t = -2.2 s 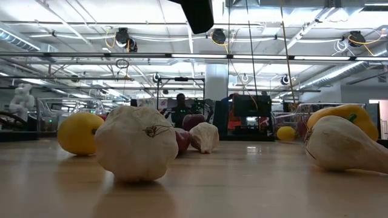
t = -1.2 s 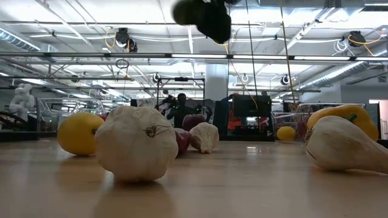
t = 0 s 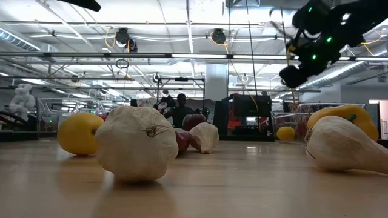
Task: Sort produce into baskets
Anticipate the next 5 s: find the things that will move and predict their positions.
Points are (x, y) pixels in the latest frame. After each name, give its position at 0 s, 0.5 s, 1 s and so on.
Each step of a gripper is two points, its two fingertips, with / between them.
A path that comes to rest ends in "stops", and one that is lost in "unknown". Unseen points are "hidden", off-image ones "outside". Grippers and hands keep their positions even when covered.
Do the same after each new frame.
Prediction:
robot's left gripper: (101, 9)/outside (98, 12)/outside (70, 32)/(47, 8) (58, 70)/(14, 71) outside (4, 118)/outside outside outside outside (30, 121)/(18, 124) (123, 28)/(121, 30)
robot's right gripper: (291, 85)/(300, 79) (298, 98)/(311, 90) (275, 58)/(285, 62) (276, 20)/(277, 33) (274, 21)/(275, 34) (272, 25)/(273, 37) stops

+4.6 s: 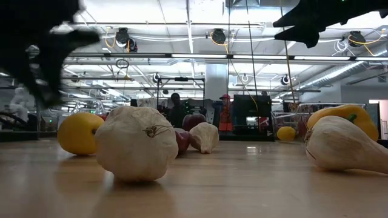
robot's left gripper: (59, 103)/(49, 106) (126, 17)/(125, 18) (122, 14)/(124, 14) (108, 60)/(111, 61) (102, 90)/(107, 92) (122, 90)/(127, 91) (134, 80)/(136, 80) (125, 83)/(126, 82) (128, 76)/(129, 74) stops
robot's right gripper: (272, 25)/(273, 37) (272, 26)/(273, 37) (272, 26)/(273, 37) (273, 27)/(274, 38) (273, 27)/(274, 38) (272, 28)/(274, 39) (258, 32)/(254, 48) outside/(330, 34) outside outside/(374, 155) (384, 175)/(362, 165)

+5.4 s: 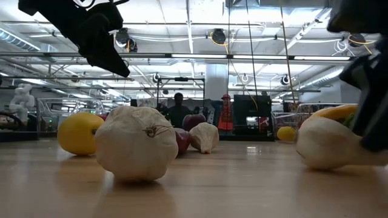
long-stemmed garlic bulb: (337, 145) (335, 145) (319, 144) (309, 143) (301, 142) (285, 128) (222, 61) (183, 21) (173, 13) (167, 7) (165, 6)
robot's left gripper: (128, 76)/(129, 73) (128, 76)/(128, 73) (128, 75)/(129, 73) (128, 75)/(129, 73) (128, 75)/(129, 73) (128, 75)/(129, 73) (137, 61)/(136, 57) (146, 9)/outside (155, 14)/outside (165, 11)/outside (170, 17)/(165, 1)
robot's right gripper: (368, 147)/(354, 145) outside/(371, 146) (355, 148)/(338, 146) (335, 161)/(325, 158) (325, 168)/(320, 165) (320, 165)/(316, 163) (229, 77)/(228, 78) (192, 26)/(192, 26) (184, 27)/(185, 28) (179, 23)/(180, 23) (178, 22)/(178, 22)

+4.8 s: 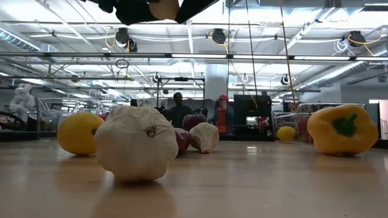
long-stemmed garlic bulb: (166, 6) (164, 5) (164, 6) (161, 4) (157, 1) (137, 1) (103, 21) (97, 61) (102, 91) (107, 111) hidden
robot's left gripper: (166, 16)/outside (171, 16)/(166, 0) (170, 15)/(167, 4) (170, 14)/(167, 5) (169, 12)/(166, 4) outside (104, 29)/(113, 32) (95, 60)/(105, 65) (105, 94)/(113, 99) (110, 107)/(119, 113) (114, 95)/(124, 101)
robot's right gripper: (179, 22)/(179, 23) (178, 22)/(178, 22) (178, 22)/(179, 22) (178, 22)/(179, 22) (191, 32)/(196, 30) (220, 4)/(226, 6) outside/(230, 2) (222, 6)/(227, 7) stops

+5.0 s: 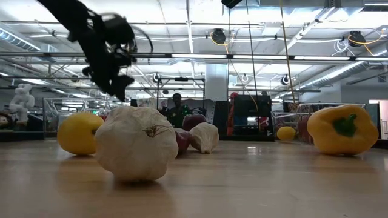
red chili pepper: (161, 142) (161, 142) (161, 142) (161, 142) (161, 142) (162, 141) (163, 138) (156, 123) (130, 66) (176, 10) (180, 2)
small garlic bulb: (204, 137) (204, 137) (204, 137) (204, 137) (204, 137) (205, 138) (210, 138) (214, 138) stops
robot's left gripper: (114, 95)/(124, 101) (125, 51)/(132, 47) (128, 40)/(133, 34) (128, 40)/(132, 35) (128, 40)/(132, 35) (128, 40)/(132, 35) (128, 40)/(132, 35) (128, 40)/(132, 35) (129, 38)/(132, 34) (132, 25)/(132, 18) (146, 13)/(144, 1)
robot's right gripper: (224, 5)/(229, 8) (226, 30)/(226, 35) (194, 75)/(185, 71) (191, 139)/(170, 111) (170, 156)/(152, 125) (163, 148)/(154, 129) (160, 142)/(155, 133) (150, 125)/(148, 120) (124, 54)/(124, 51) outside outside

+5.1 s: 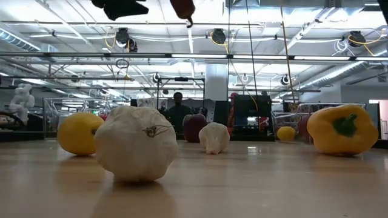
red chili pepper: (181, 0) (167, 9) (167, 8) (166, 8) (164, 9) (151, 13) (127, 22) (115, 51) (103, 81) (95, 104) hidden
robot's left gripper: (149, 11)/outside (160, 20)/(161, 5) (171, 12)/outside (171, 10)/(172, 4) (171, 10)/(172, 4) (155, 16)/(156, 14) (132, 26)/(136, 31) (112, 62)/(118, 65) (100, 88)/(107, 90) (93, 107)/(100, 110) (96, 104)/(106, 109)
robot's right gripper: outside outside outside outside outside outside (218, 2)/(211, 21) (228, 21)/(220, 39) stops

